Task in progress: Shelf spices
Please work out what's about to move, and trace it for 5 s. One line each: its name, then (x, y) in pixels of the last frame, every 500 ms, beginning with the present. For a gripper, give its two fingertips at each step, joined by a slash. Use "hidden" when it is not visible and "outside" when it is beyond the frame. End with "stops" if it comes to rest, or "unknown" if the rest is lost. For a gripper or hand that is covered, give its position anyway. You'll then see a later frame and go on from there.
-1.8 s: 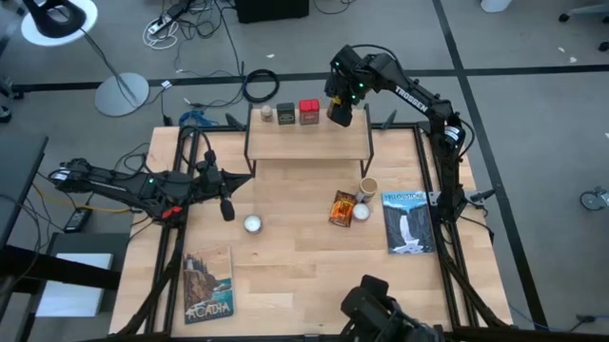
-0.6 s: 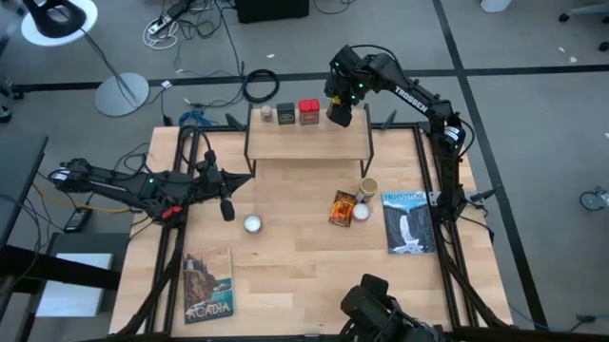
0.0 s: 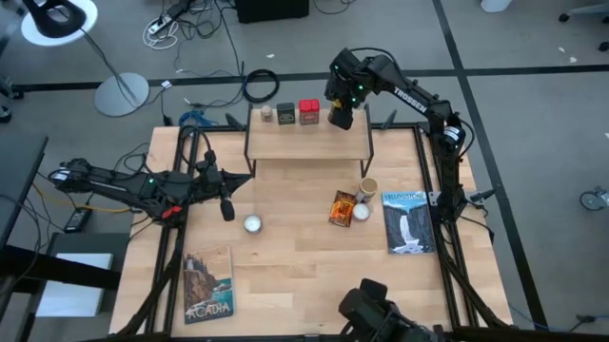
robot's right gripper: (336, 118)/(340, 108) (333, 120)/(336, 110) (331, 124)/(335, 109) (330, 119)/(334, 104) (331, 115)/(335, 99) (332, 114)/(333, 112) (336, 118)/(337, 118) (336, 115)/(336, 115) (337, 112)/(337, 112) (343, 123)/(343, 123) (360, 138)/(360, 138)

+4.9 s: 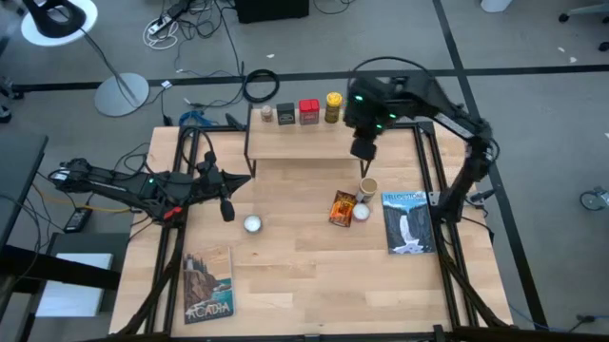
robot's right gripper: (355, 137)/(355, 137) (368, 140)/(368, 140) (371, 171)/(377, 153) (372, 196)/(378, 178) (366, 198)/(372, 181) (368, 190)/(374, 173) (370, 191)/(376, 174) (371, 192)/(377, 176) (368, 193)/(376, 173) (363, 193)/(372, 172) (364, 197)/(372, 176)

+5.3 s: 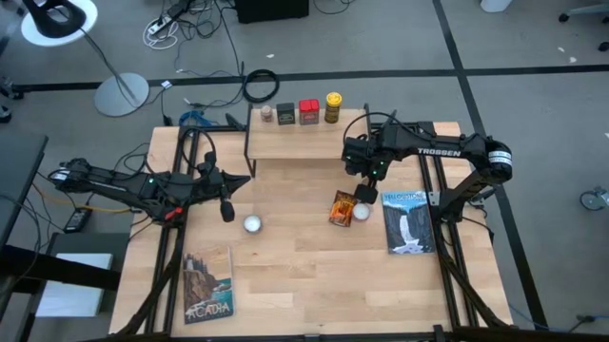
robot's right gripper: (364, 195)/(371, 175) (367, 195)/(375, 175) (363, 195)/(371, 175) (362, 196)/(371, 178) (359, 194)/(369, 176) (363, 190)/(374, 173) (361, 190)/(373, 173) (361, 195)/(373, 180) (360, 198)/(370, 185) (361, 200)/(370, 188) (357, 192)/(366, 179)

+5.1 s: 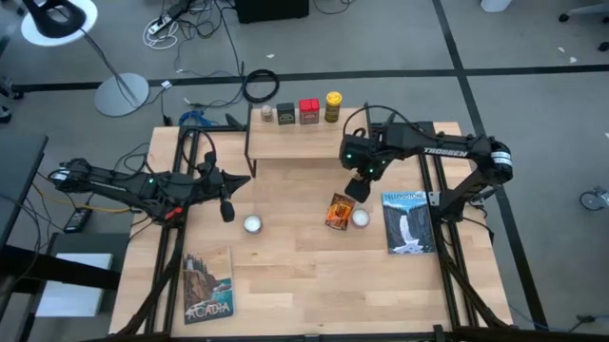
tan-lidded white canister: (361, 181) (357, 160) (352, 138) (350, 119) (355, 113) (354, 113) (351, 113) stops
robot's right gripper: (356, 191)/(365, 177) (356, 156)/(366, 141) (354, 126)/(364, 112) (348, 127)/(357, 113) (356, 120)/(366, 107) (356, 120)/(365, 108) (353, 120)/(362, 107) (350, 124)/(361, 108) (350, 120)/(361, 104) (348, 111)/(359, 94) (351, 106)/(351, 105)

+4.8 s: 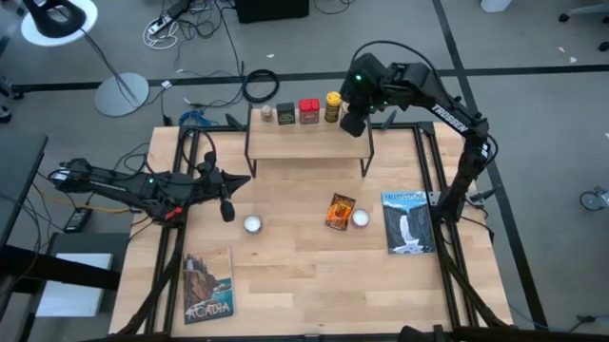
robot's left gripper: (251, 178)/(251, 178) (251, 178)/(251, 178) (251, 178)/(251, 178) (251, 178)/(251, 178) (251, 178)/(251, 178) (251, 178)/(251, 178) (251, 178)/(251, 178) (251, 178)/(251, 178) (253, 178)/(253, 178) (305, 195)/(306, 200) (328, 203)/(328, 218)
robot's right gripper: (349, 110)/(352, 104) (354, 112)/(354, 112) (347, 120)/(347, 120) (346, 120)/(346, 120) (347, 116)/(347, 116) (349, 114)/(349, 114) (350, 112)/(350, 112) (346, 116)/(346, 116) (325, 118)/(325, 118) (365, 125)/(365, 125) (393, 124)/(393, 124)

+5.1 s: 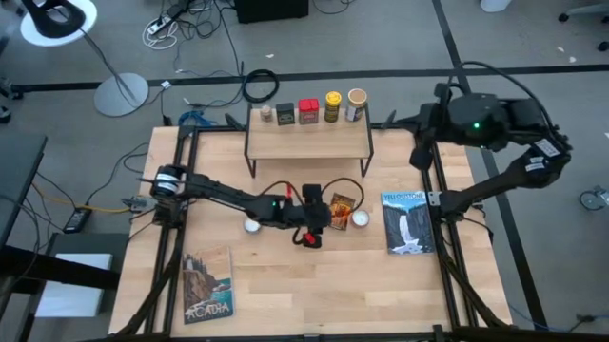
orange seasoning packet: (340, 211) (340, 211) (340, 211) (340, 211) (341, 210) (342, 207) (344, 204) (347, 202) (344, 190) (344, 172) (329, 145)
robot's left gripper: (330, 207)/(330, 220) (336, 220)/(334, 230) (334, 218)/(333, 228) (333, 217)/(332, 226) (334, 216)/(334, 223) (333, 218)/(333, 218) (334, 211)/(334, 211) (340, 205)/(340, 205) (338, 193)/(338, 193) (340, 177)/(340, 177) (325, 145)/(325, 145)
robot's right gripper: (396, 124)/(396, 124) (401, 126)/(401, 126) (403, 128)/(403, 128) (404, 128)/(404, 128) stops

